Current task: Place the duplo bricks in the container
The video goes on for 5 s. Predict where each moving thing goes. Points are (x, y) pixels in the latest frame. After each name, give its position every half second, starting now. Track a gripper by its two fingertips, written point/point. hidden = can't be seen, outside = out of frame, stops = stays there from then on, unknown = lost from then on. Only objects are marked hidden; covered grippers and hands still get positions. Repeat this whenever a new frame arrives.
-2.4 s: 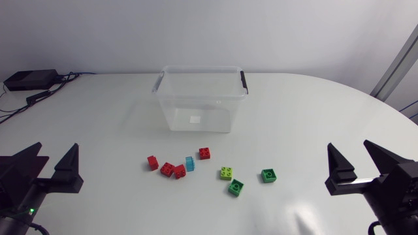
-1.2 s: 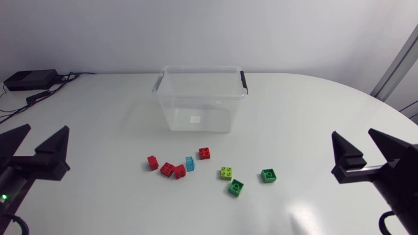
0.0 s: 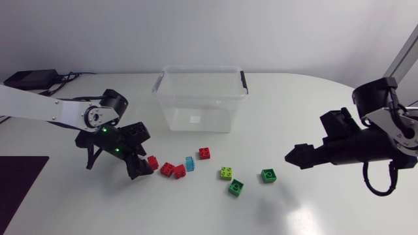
red duplo brick: (153, 163) (153, 162) (152, 165) (152, 165) (152, 165) (145, 150) (146, 116) hidden (184, 113) (181, 115) (180, 117)
green duplo brick: (268, 176) (268, 176) hidden (276, 159) (267, 90) (243, 84) (219, 103) (202, 112) stops
green duplo brick: (236, 187) (236, 187) (236, 187) (236, 187) (236, 187) (236, 187) (236, 187) (236, 187) hidden (238, 179) (230, 144)
robot's left gripper: (145, 159)/(152, 178) (159, 164)/(161, 175) (159, 102)/(162, 113) (156, 120)/(160, 134) (150, 157)/(153, 177) (158, 165)/(160, 177) (148, 115)/(151, 126) (178, 68)/(184, 75) (177, 62)/(191, 75) (154, 118)/(159, 145) (168, 160)/(163, 186)
robot's right gripper: (284, 160)/(308, 157) (265, 175)/(288, 166) (264, 177)/(274, 172) (270, 159)/(279, 155) (261, 90)/(270, 88) (236, 76)/(245, 74) (217, 86)/(233, 81) (221, 109)/(246, 96) (230, 189)/(249, 168) (233, 196)/(240, 186) (225, 138)/(233, 131)

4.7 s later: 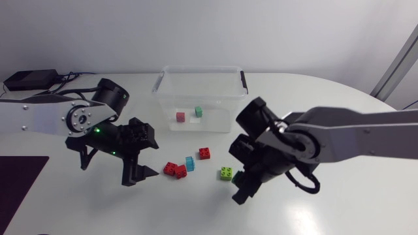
red duplo brick: (170, 169) (170, 169) (157, 152) (157, 72) (185, 75) (178, 125) stops
lime green duplo brick: (226, 173) (226, 173) (226, 173) (226, 173) (226, 173) (226, 173) (223, 175) (226, 163) (226, 113) (220, 87) (214, 87)
green duplo brick: (238, 179) (224, 117) (220, 79) hidden (219, 115) stops
robot's left gripper: (158, 152)/(157, 180) (175, 162)/(170, 186) (164, 163)/(162, 173) (162, 71)/(165, 83) (185, 65)/(191, 74) (168, 54)/(182, 73) (155, 131)/(158, 161) (178, 154)/(177, 183) (183, 172)/(182, 188) (169, 157)/(169, 167) (168, 145)/(169, 158)
robot's right gripper: (239, 188)/(245, 180) (223, 118)/(231, 111) (220, 80)/(228, 76) (218, 89)/(230, 84) (221, 103)/(244, 87) (224, 184)/(238, 161) (220, 188)/(230, 168) (229, 172)/(233, 164) (227, 120)/(234, 113) (221, 84)/(229, 79) (216, 84)/(223, 80)

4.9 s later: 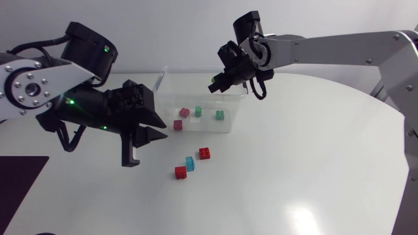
red duplo brick: (180, 172) (180, 172) (181, 173) (179, 117) (178, 60) (178, 120) stops
red duplo brick: (204, 153) (204, 153) (204, 153) (204, 153) (204, 153) (204, 153) (205, 153) (224, 117) (229, 93) (227, 91) (223, 103)
lime green duplo brick: (216, 80) (208, 109) (206, 116) hidden hidden hidden hidden (206, 116) stops
robot's left gripper: (165, 134)/(166, 144) (177, 167)/(176, 192) (184, 176)/(184, 185) (165, 108)/(166, 116) (179, 62)/(183, 67) (180, 63)/(192, 79) (161, 60)/(177, 81) (162, 124)/(172, 151) (181, 162)/(188, 187) (191, 164)/(194, 175) (170, 101)/(175, 110)
robot's right gripper: (217, 85)/(224, 81) (216, 89)/(234, 79) (215, 140)/(237, 123) (202, 154)/(222, 140) (198, 156)/(217, 144) (198, 158)/(215, 148) (203, 157)/(210, 153) (216, 126)/(225, 123) (229, 97)/(239, 95) (221, 85)/(230, 83) (213, 87)/(232, 84)

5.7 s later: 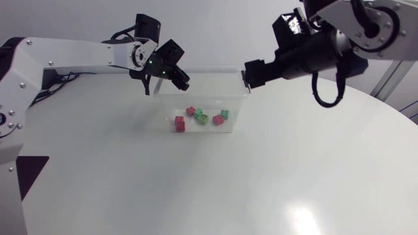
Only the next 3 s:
robot's left gripper: (181, 73)/(190, 82) (141, 61)/(162, 75) (72, 64)/(106, 82) (25, 85)/(73, 102) outside/(55, 123) (13, 119)/(65, 132) (33, 131)/(78, 139)
robot's right gripper: (243, 79)/(273, 72) (300, 96)/(336, 86) (336, 112)/(380, 103) (350, 132)/(396, 125) (357, 142)/(408, 134) (355, 141)/(405, 133) (341, 142)/(386, 138)

